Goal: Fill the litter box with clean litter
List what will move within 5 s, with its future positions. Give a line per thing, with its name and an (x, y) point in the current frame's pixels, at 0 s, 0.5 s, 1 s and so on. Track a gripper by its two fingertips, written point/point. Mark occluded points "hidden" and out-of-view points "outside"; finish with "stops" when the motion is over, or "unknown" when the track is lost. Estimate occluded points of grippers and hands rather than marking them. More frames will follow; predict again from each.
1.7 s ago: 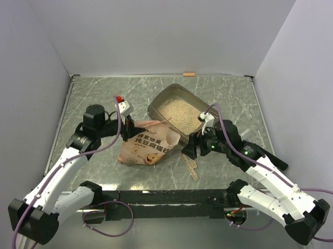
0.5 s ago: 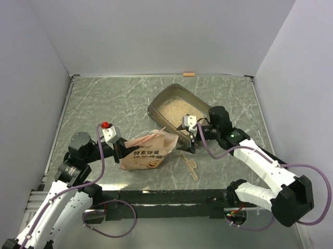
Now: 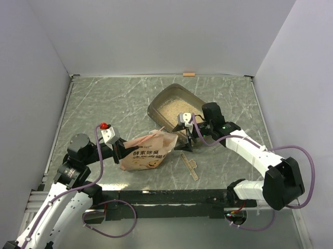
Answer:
peach cat litter bag: (148, 150) (146, 151) (146, 150) (159, 149) (163, 157) (165, 158) (165, 157) (162, 156) (161, 157) stops
robot's left gripper: (138, 146)/(138, 146) (138, 146)/(138, 146) (137, 144)/(137, 144) (144, 137)/(144, 137) (149, 143)/(149, 147) (154, 148)/(155, 152) (150, 147)/(150, 148) (145, 151)/(145, 151) (144, 151)/(144, 151) (144, 151)/(144, 151) (146, 154)/(146, 154)
robot's right gripper: (174, 148)/(172, 131) (169, 143)/(167, 132) (166, 140)/(166, 140) (180, 141)/(180, 141) (188, 151)/(188, 151) (188, 152)/(188, 152) (189, 152)/(189, 152) (189, 153)/(194, 142) (183, 158)/(187, 147) (181, 157)/(182, 153) (183, 159)/(183, 159)

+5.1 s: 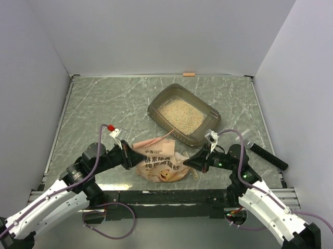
peach cat litter bag: (161, 160) (160, 170) (162, 176) (163, 180) (163, 180) (163, 180) (163, 180) (163, 180) (163, 180) (163, 173) (164, 164)
robot's left gripper: (146, 157)/(146, 157) (141, 174)/(141, 174) (137, 185)/(137, 185) (134, 188)/(134, 188) (134, 188)/(134, 188) (134, 188)/(134, 188) (134, 188)/(134, 188) (134, 188)/(134, 188) (134, 188)/(134, 188) (133, 165)/(136, 167) (148, 150)/(152, 160)
robot's right gripper: (183, 162)/(183, 162) (186, 176)/(186, 176) (188, 184)/(188, 185) (191, 164)/(196, 161) (172, 184)/(175, 175) (166, 194)/(169, 182) (165, 201)/(167, 189) (165, 198)/(167, 187) (168, 188)/(168, 187) (168, 176)/(168, 176) (169, 168)/(169, 168)

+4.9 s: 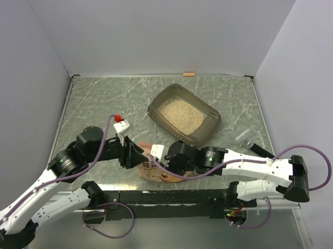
peach cat litter bag: (163, 164) (164, 166) (165, 167) (163, 167) (160, 166) (158, 167) stops
robot's left gripper: (144, 151)/(148, 159) (150, 156)/(152, 169) (157, 154)/(159, 168) (160, 164)/(160, 164) (154, 160)/(154, 160) (146, 165)/(146, 165) (147, 170)/(147, 170) stops
robot's right gripper: (169, 168)/(169, 168) (171, 168)/(171, 168) (172, 169)/(172, 169) (172, 165)/(172, 165) (174, 156)/(177, 147) (180, 157)/(184, 141) (186, 150)/(190, 135) (182, 146)/(188, 140) (182, 150)/(188, 147) (181, 157)/(185, 155) (186, 154)/(186, 154)

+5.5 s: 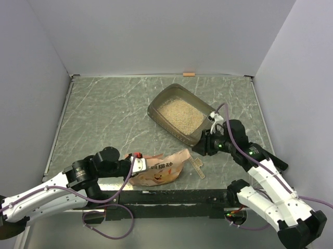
peach cat litter bag: (158, 168) (156, 169) (154, 170) (153, 171) (153, 171) (152, 172) (155, 173) (155, 173) (157, 173) (159, 169) (158, 158)
robot's left gripper: (147, 169)/(147, 169) (146, 169)/(146, 169) (146, 170)/(146, 170) (146, 170)/(146, 170) (146, 170)/(146, 170) (150, 169)/(150, 176) (158, 170)/(157, 177) (155, 162)/(156, 172) (155, 163)/(156, 173) (157, 166)/(157, 166) (146, 144)/(146, 144)
robot's right gripper: (192, 148)/(196, 147) (176, 169)/(177, 159) (172, 170)/(174, 158) (172, 171)/(173, 159) (170, 174)/(171, 162) (171, 171)/(171, 171) (173, 171)/(173, 171) (173, 171)/(173, 171) (174, 171)/(174, 171) (178, 167)/(178, 167) (168, 148)/(168, 148)

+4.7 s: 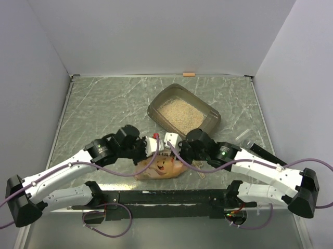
peach cat litter bag: (161, 164) (156, 153) (158, 153) (158, 153) stops
long beige bag clip: (196, 165) (196, 165) (196, 165) (196, 165) (196, 165) (196, 165) (195, 165) (197, 158) (199, 149) (194, 143) (185, 139)
robot's left gripper: (151, 155)/(151, 155) (146, 147)/(146, 147) (146, 149)/(146, 149) (146, 149)/(146, 149) (145, 145)/(146, 147) (143, 138)/(146, 144) (144, 139)/(147, 145) (144, 139)/(147, 145) (146, 132)/(150, 142) (156, 134)/(160, 143) (162, 132)/(164, 138)
robot's right gripper: (174, 157)/(174, 157) (168, 149)/(168, 149) (173, 139)/(181, 130) (191, 149)/(202, 145) (196, 162)/(207, 162) (194, 157)/(202, 157) (195, 161)/(201, 161) (194, 159)/(194, 159) (201, 147)/(201, 147) (199, 140)/(199, 140) (189, 133)/(189, 133)

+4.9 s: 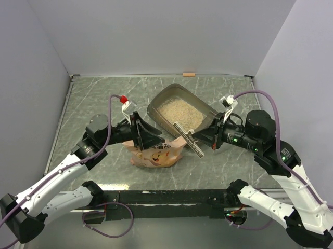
long beige bag clip: (189, 140) (172, 138) (167, 140) (166, 143) (164, 148) (160, 155) (160, 155) (159, 156) (169, 147) (182, 137) (181, 139)
robot's left gripper: (161, 133)/(165, 140) (160, 130)/(160, 135) (159, 129)/(159, 133) (158, 130)/(158, 131) (156, 139)/(156, 140) (154, 146)/(154, 147) (154, 146)/(154, 147) (154, 143)/(154, 148) (145, 132)/(151, 151) (143, 131)/(152, 148) (144, 134)/(153, 150)
robot's right gripper: (192, 134)/(192, 134) (176, 133)/(176, 133) (171, 134)/(171, 134) (171, 136)/(171, 136) (174, 144)/(181, 132) (166, 154)/(169, 142) (163, 155)/(166, 144) (164, 152)/(164, 152) (175, 143)/(175, 143) (186, 135)/(186, 135) (185, 136)/(185, 136)

